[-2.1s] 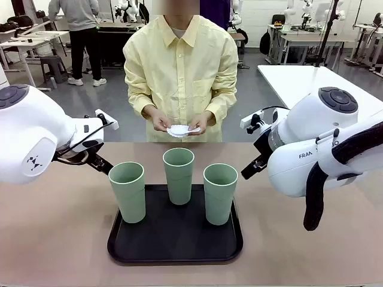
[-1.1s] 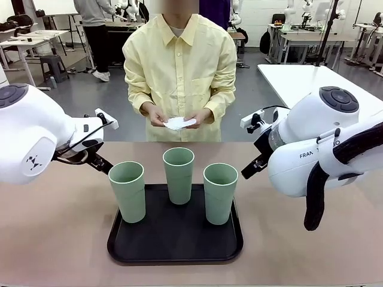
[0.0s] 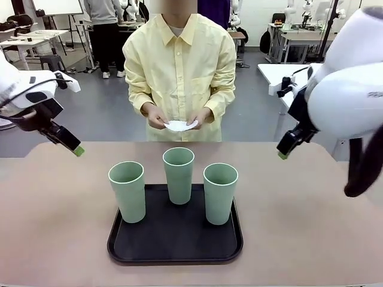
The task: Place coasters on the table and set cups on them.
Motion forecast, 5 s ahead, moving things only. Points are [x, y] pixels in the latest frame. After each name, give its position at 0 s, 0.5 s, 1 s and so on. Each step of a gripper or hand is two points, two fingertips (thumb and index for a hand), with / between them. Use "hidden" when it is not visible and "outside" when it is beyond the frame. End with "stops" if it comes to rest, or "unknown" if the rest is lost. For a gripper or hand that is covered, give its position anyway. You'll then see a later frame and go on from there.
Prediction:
white paper coaster: [177, 126] [176, 126] [176, 126] [175, 126] [175, 125] [174, 125] [155, 132] [80, 157] [72, 171] stops
stack of white paper coasters: [183, 126] [183, 126] [182, 126] [182, 126] [181, 125] [181, 125] [183, 125] [191, 123] [193, 123] [185, 123] [170, 124]
hand on the left: [168, 123]/[169, 127] [167, 124]/[168, 128] [167, 124]/[168, 128] [166, 124]/[168, 128] [166, 124]/[168, 128] [165, 123]/[167, 127] [145, 129]/[146, 132] [76, 152]/[71, 151] [75, 161]/[70, 157] [114, 139]/[118, 141] [162, 124]/[164, 127]
hand on the right: [187, 124]/[188, 129] [187, 124]/[187, 129] [186, 124]/[187, 129] [185, 124]/[186, 129] [185, 124]/[185, 129] [185, 124]/[184, 129] [188, 124]/[186, 129] [196, 123]/[194, 128] [198, 123]/[196, 128] [191, 123]/[189, 127] [175, 124]/[174, 128]
robot's left gripper: [80, 155]/[60, 143] [53, 165]/[31, 150] [51, 150]/[35, 146] [21, 99]/[27, 126] [33, 123]/[34, 154] [19, 121]/[18, 154] [15, 126]/[13, 159] [15, 126]/[13, 158] [15, 126]/[13, 158] [15, 126]/[13, 158] [23, 135]/[15, 158]
robot's right gripper: [306, 141]/[283, 157] [334, 144]/[309, 165] [332, 149]/[308, 158] [357, 165]/[352, 145] [380, 150]/outside [380, 155]/outside [378, 158]/outside stops

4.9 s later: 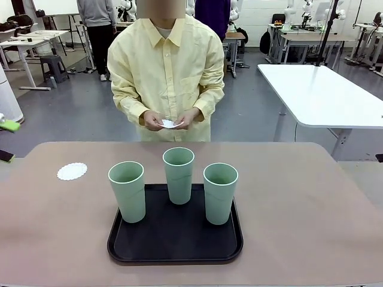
stack of white paper coasters: [170, 124] [171, 123] [172, 123] [178, 123] [183, 123] stops
hand on the left: [162, 124]/[164, 127] [163, 123]/[165, 127] [164, 123]/[166, 126] [170, 122]/[171, 126] [176, 122]/[176, 126] stops
hand on the right: [175, 124]/[174, 128] [175, 123]/[175, 127] [176, 122]/[177, 127] [182, 122]/[184, 127] [187, 122]/[190, 127] stops
robot's left gripper: [18, 131]/[13, 159] [40, 165]/[31, 163] [54, 189]/[50, 171] [54, 189]/[51, 171] [62, 182]/[67, 165] [77, 177]/[91, 159] [77, 181]/[92, 164] [78, 182]/[93, 165] [78, 176]/[90, 156] [83, 196]/[97, 173] [86, 192]/[99, 170]

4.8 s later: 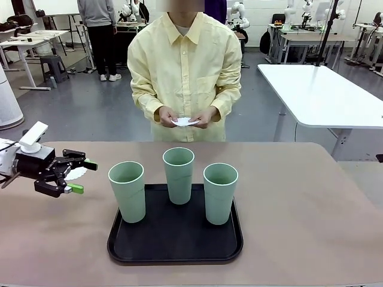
robot's left gripper: [84, 191]/[97, 169] [92, 196]/[105, 176] [102, 200]/[115, 179] [111, 203]/[124, 183] [115, 206]/[129, 185] [117, 206]/[131, 186] [119, 207]/[133, 187] [119, 209]/[133, 189] [118, 214]/[133, 194] [120, 218]/[135, 197] [125, 216]/[140, 195]

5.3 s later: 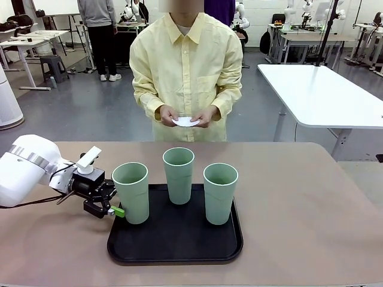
light green cup: [132, 193] [132, 193] [134, 190] [136, 189] [137, 188] [138, 185] [120, 173] [80, 127] [77, 127] [52, 112] [30, 101]
robot's left gripper: [125, 214]/[140, 193] [126, 213]/[141, 192] [129, 208]/[143, 188] [133, 214]/[146, 194] [143, 217]/[153, 200] [148, 212]/[156, 200] [131, 210]/[143, 192] [94, 161]/[106, 144] [92, 163]/[103, 146] [83, 151]/[93, 133] [45, 131]/[50, 116]

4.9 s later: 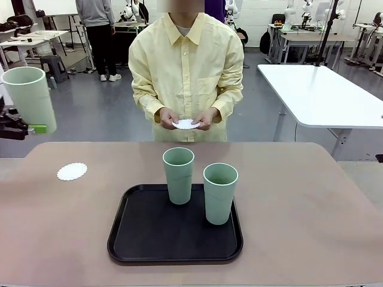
light green cup: [31, 99] [23, 107] [21, 111] [34, 121] [52, 137] [57, 147] [58, 150] [61, 150] stops
robot's left gripper: [49, 130]/[54, 115] [41, 138]/[46, 124] [41, 139]/[46, 124] [51, 148]/[55, 136] [65, 158]/[70, 147] [67, 171]/[74, 160] [69, 172]/[77, 161] [72, 173]/[80, 161] stops

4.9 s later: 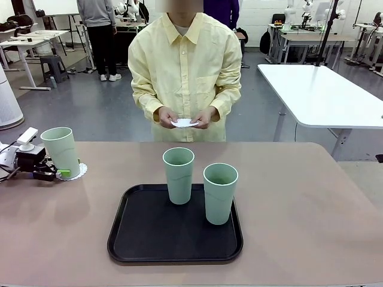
robot's left gripper: [72, 174]/[81, 162] [69, 175]/[80, 162] [67, 176]/[80, 162] [67, 177]/[80, 162] [65, 176]/[77, 162] [63, 177]/[76, 163] [60, 175]/[73, 161] [57, 172]/[70, 157] [52, 168]/[65, 154] [44, 156]/[53, 140] [39, 148]/[42, 131]

